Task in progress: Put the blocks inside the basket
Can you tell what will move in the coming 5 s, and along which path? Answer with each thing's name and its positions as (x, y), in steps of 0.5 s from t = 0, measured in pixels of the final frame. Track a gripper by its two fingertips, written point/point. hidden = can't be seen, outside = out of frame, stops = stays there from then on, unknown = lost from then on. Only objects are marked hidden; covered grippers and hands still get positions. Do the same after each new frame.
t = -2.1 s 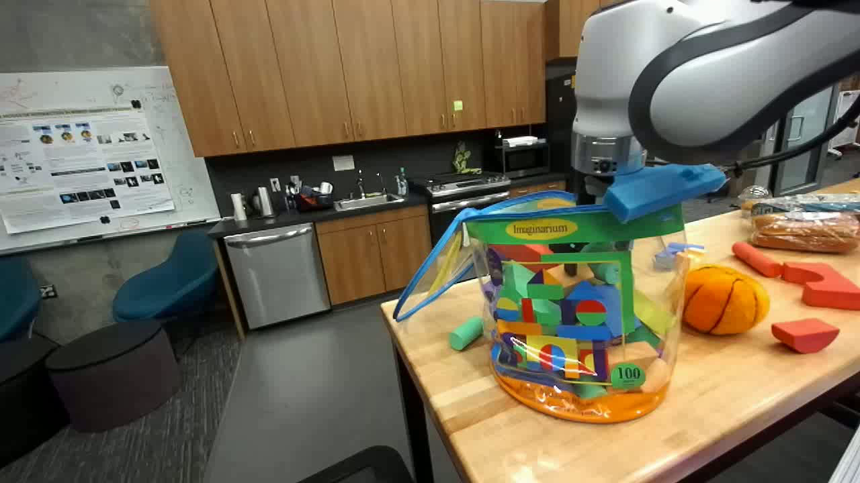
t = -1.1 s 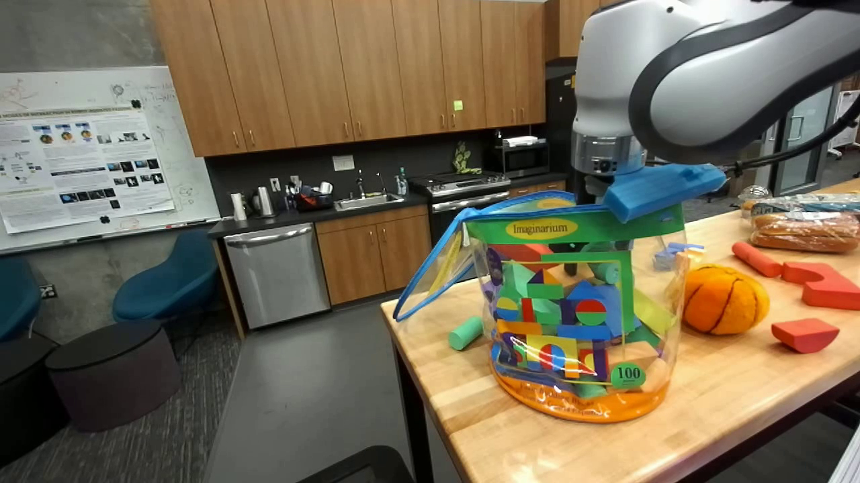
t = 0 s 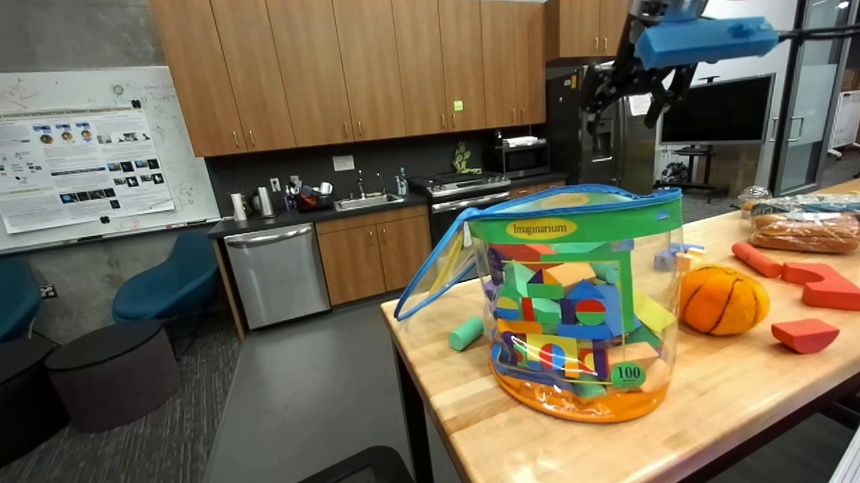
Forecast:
black robot gripper: (591, 131)/(649, 126) (634, 128)/(691, 126) (671, 122)/(722, 127) (678, 128)/(732, 131) (686, 133)/(743, 134) (684, 134)/(742, 134) (669, 132)/(723, 132) (662, 145)/(711, 147) (651, 170)/(699, 170) (635, 194)/(682, 195) (625, 220)/(670, 222)

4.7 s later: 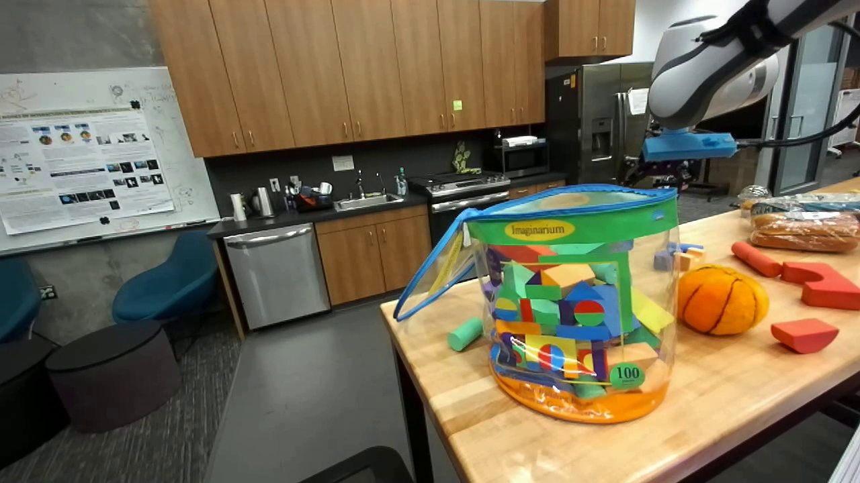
black robot gripper: (629, 203)/(676, 204) (623, 229)/(667, 232) (621, 234)/(664, 237) (620, 237)/(661, 240) (613, 226)/(656, 229) (606, 214)/(651, 217) (599, 221)/(641, 225) (592, 230)/(631, 234) (590, 246)/(628, 250) (587, 255)/(624, 259) (584, 259)/(622, 263)

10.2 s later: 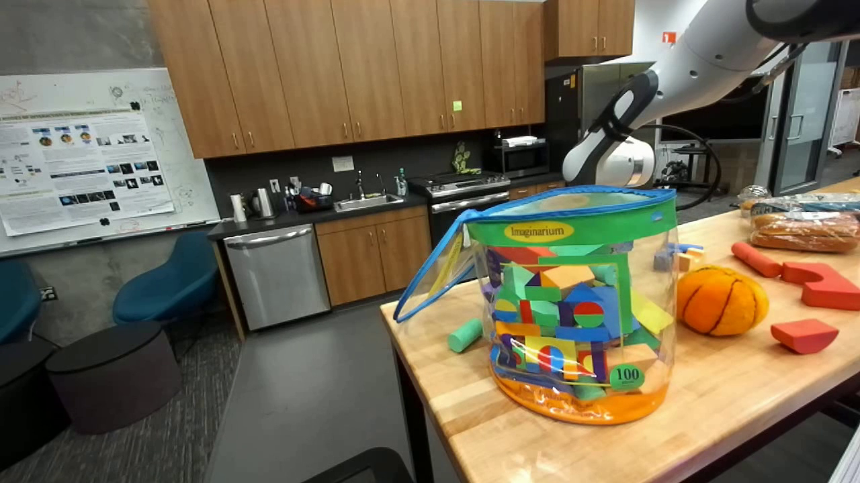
purple triangular block: hidden hidden hidden hidden hidden hidden hidden hidden (597, 169) (580, 143) (552, 141)
black robot gripper: (578, 267)/(615, 271) (582, 267)/(614, 271) (591, 267)/(607, 271) (593, 266)/(606, 270) (599, 261)/(611, 265) (585, 245)/(597, 248) (572, 226)/(584, 227) (583, 203)/(593, 201) (600, 172)/(609, 168) (585, 142)/(594, 138) (556, 139)/(566, 135)

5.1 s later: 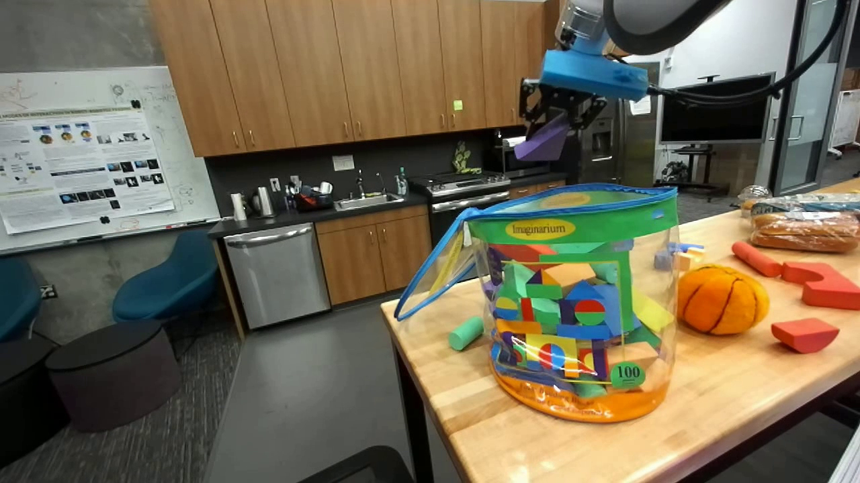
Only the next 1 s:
purple triangular block: (544, 142) (543, 165) (542, 223)
black robot gripper: (548, 140)/(558, 136) (546, 162)/(558, 159) (531, 174)/(566, 177)

